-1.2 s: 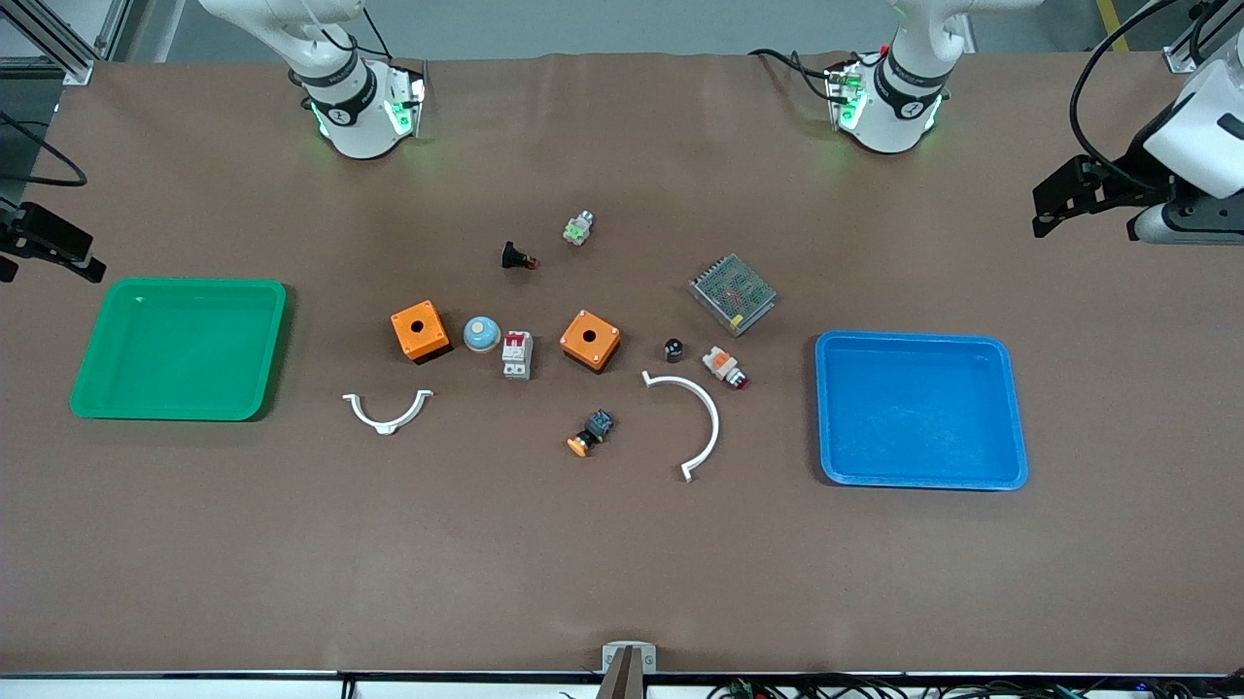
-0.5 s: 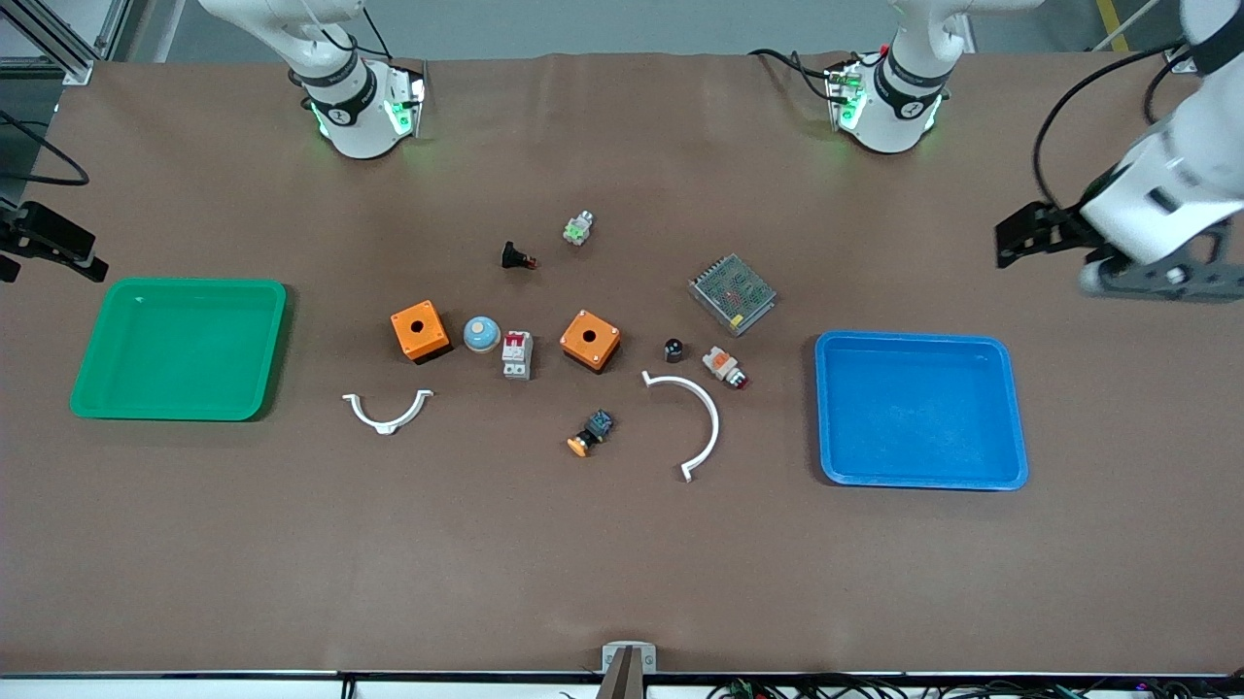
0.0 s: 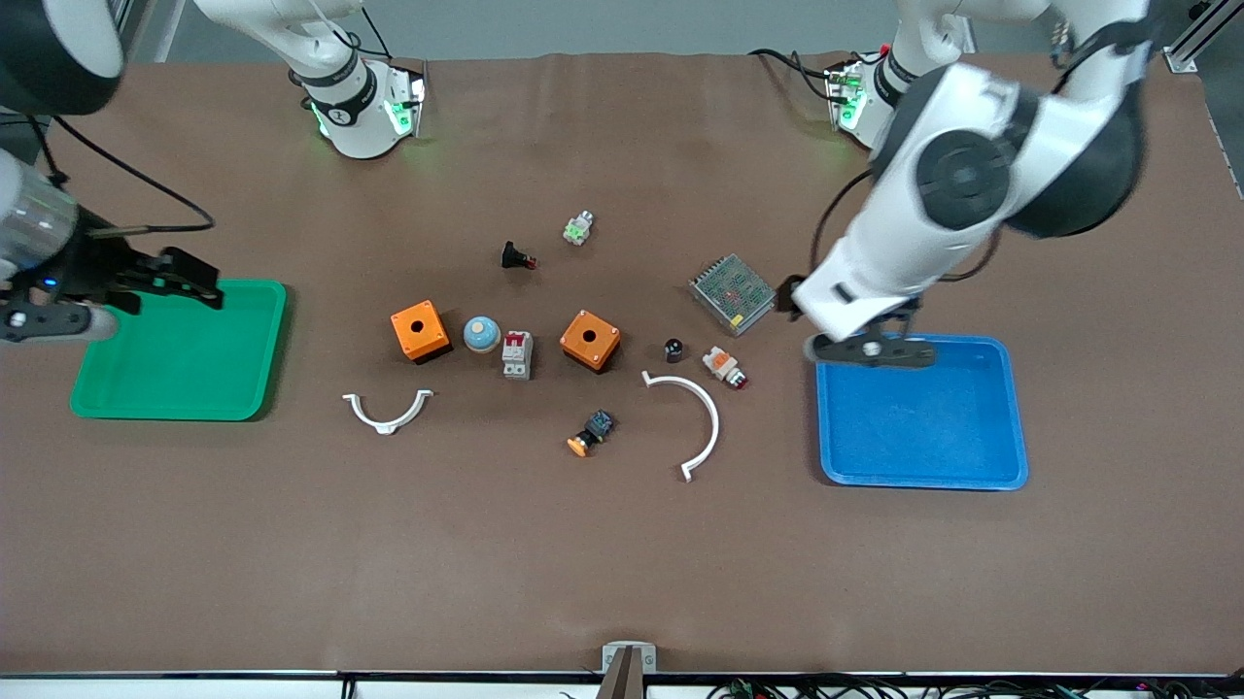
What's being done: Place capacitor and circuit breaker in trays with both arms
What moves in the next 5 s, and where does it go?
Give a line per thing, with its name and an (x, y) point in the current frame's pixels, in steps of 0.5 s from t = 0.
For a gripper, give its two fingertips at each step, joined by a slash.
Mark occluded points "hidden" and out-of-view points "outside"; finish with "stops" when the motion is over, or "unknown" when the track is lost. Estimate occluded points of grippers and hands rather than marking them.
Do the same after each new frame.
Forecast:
small black cylindrical capacitor: (673, 349) hidden hidden hidden hidden hidden hidden hidden hidden (925, 406) (925, 406)
white circuit breaker with red switch: (517, 355) (517, 355) (517, 355) (517, 355) (517, 355) (517, 355) (517, 355) (493, 351) (389, 332) (222, 336) (134, 340)
robot's left gripper: (791, 316)/(860, 321) (685, 352)/(736, 350) (657, 351)/(696, 346) (656, 350)/(685, 346) (660, 349)/(678, 347) (751, 372)/(771, 367) (886, 391)/(906, 386) (922, 398)/(941, 393) (917, 399)/(935, 395) (927, 410)/(978, 400) (1012, 377)/(1087, 376)
robot's right gripper: (146, 307)/(222, 302) (278, 306)/(349, 295) (443, 321)/(504, 317) (462, 342)/(517, 340) (475, 345)/(528, 343) (489, 350)/(540, 348) (498, 354)/(534, 352) (499, 352)/(521, 351) (380, 330)/(405, 332) (180, 331)/(204, 331) (105, 343)/(129, 342)

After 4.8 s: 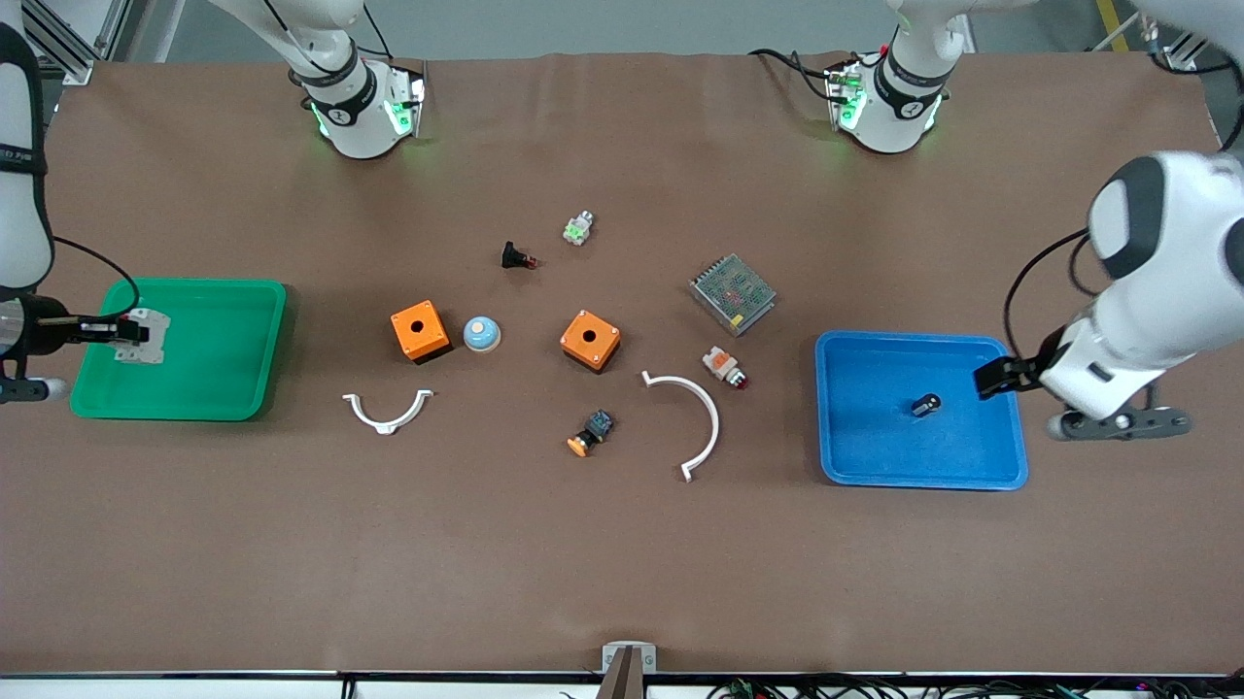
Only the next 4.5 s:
white circuit breaker with red switch: (140, 336) (129, 346) (158, 352) stops
robot's left gripper: (983, 394)/(1051, 390) (1039, 341)/(1121, 341) (1047, 269)/(1135, 269) (1039, 262)/(1125, 263) (1039, 261)/(1125, 261) (1037, 260)/(1122, 262) (1023, 258)/(1109, 261) stops
robot's right gripper: (121, 334)/(145, 334) (107, 343)/(130, 342) (139, 350)/(161, 350) (146, 353)/(169, 353) (93, 357)/(146, 355) (103, 326)/(165, 330) (109, 291)/(177, 293) (94, 272)/(167, 277) (51, 297)/(129, 304) (28, 316)/(109, 325)

